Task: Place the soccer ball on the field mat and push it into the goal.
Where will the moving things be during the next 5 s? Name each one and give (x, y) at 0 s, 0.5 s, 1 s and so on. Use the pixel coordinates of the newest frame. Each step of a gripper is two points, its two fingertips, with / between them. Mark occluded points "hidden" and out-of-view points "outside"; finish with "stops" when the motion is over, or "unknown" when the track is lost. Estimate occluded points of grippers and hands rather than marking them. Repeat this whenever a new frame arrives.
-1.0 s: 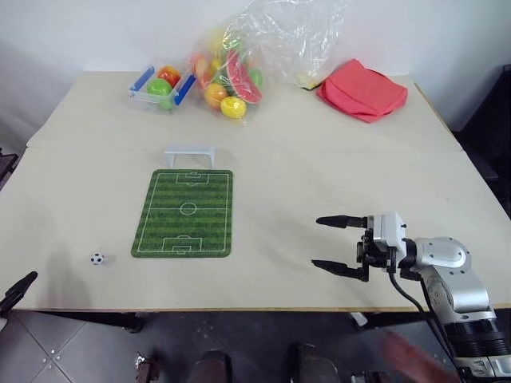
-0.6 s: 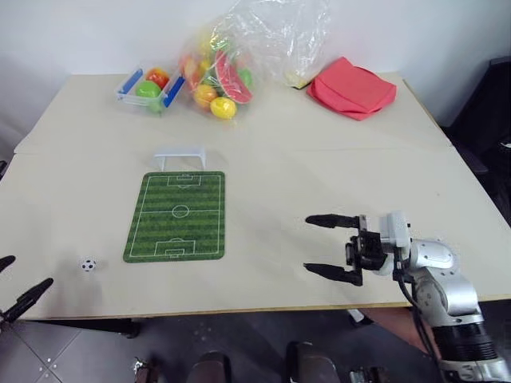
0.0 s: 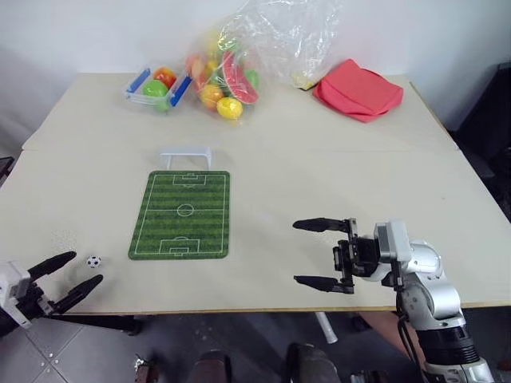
small soccer ball: (94, 262) (94, 259) (121, 245) (175, 238) (187, 243) (183, 246) (182, 247) (182, 247) (182, 247) (181, 247) (183, 203)
left gripper: (76, 254)/(102, 276) (93, 255)/(105, 263) (121, 240)/(129, 251) (177, 232)/(182, 245) (189, 236)/(193, 252) (184, 234)/(190, 258) (178, 238)/(185, 262) (174, 258)/(178, 271) (184, 273)/(186, 278) (191, 253)/(194, 257) (193, 188)/(196, 192)
right gripper: (292, 225)/(294, 278) (293, 226)/(292, 276) (294, 223)/(291, 273) (301, 229)/(299, 280) (303, 232)/(300, 282) (301, 232)/(297, 283) (300, 233)/(295, 284) (302, 230)/(297, 280) (303, 227)/(298, 276) (302, 224)/(292, 272) (305, 204)/(285, 243)

